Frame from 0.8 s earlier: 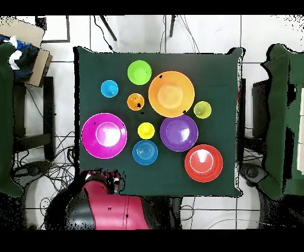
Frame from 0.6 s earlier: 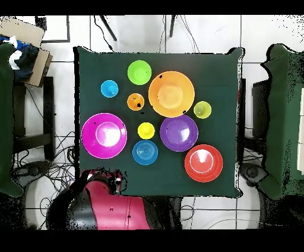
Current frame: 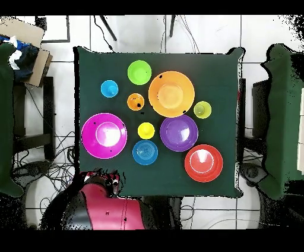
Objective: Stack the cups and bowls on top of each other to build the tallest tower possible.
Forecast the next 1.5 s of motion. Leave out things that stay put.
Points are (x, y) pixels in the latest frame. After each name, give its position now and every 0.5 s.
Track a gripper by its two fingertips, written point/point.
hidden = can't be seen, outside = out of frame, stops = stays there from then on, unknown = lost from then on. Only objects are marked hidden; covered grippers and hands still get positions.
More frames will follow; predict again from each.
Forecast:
gripper: (103, 168)/(115, 169) (109, 163)/(121, 165) (119, 150)/(130, 152) (121, 151)/(131, 153)

